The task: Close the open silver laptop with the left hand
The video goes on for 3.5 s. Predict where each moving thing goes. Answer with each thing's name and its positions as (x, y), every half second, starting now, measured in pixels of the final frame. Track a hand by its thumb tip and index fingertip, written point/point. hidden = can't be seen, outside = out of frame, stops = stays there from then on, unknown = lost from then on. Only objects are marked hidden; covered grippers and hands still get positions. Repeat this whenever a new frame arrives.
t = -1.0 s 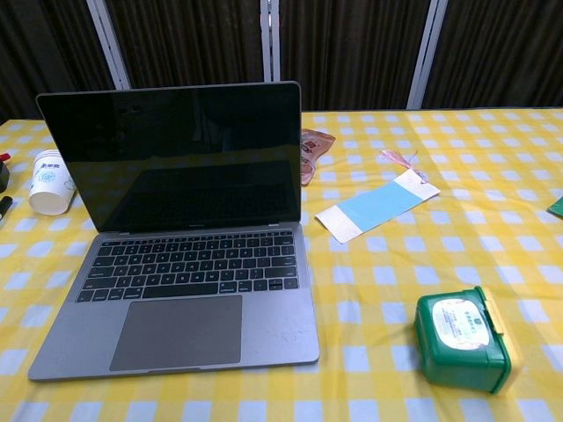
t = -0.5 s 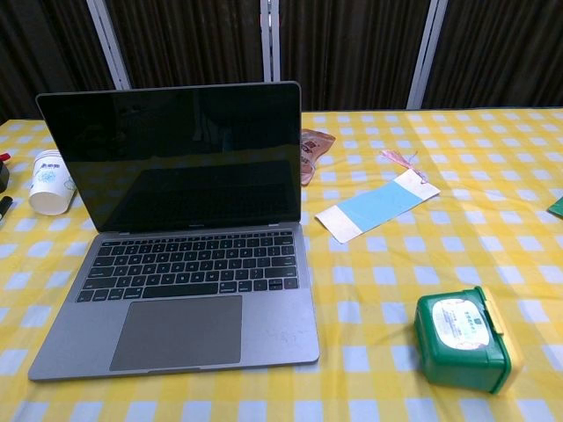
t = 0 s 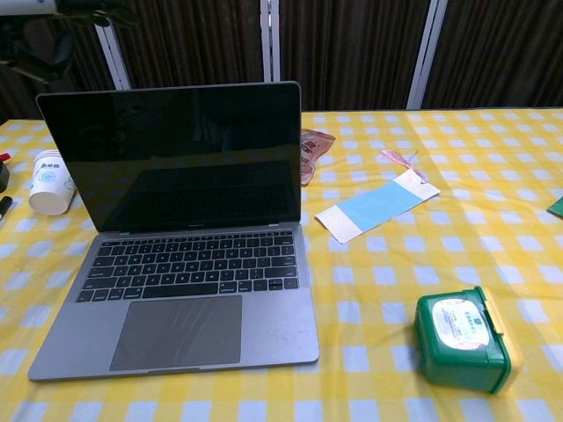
silver laptop: (180, 233) (180, 233) (178, 237) (174, 257) (172, 290) (172, 306) (179, 308) (179, 308)
left robot hand: (68, 33)/(138, 23) (139, 55)/(195, 69) (128, 74)/(190, 94) (111, 110)/(182, 137) (114, 189)/(188, 215) (136, 263)/(205, 282) (110, 231)/(170, 241) (0, 84)/(31, 69)

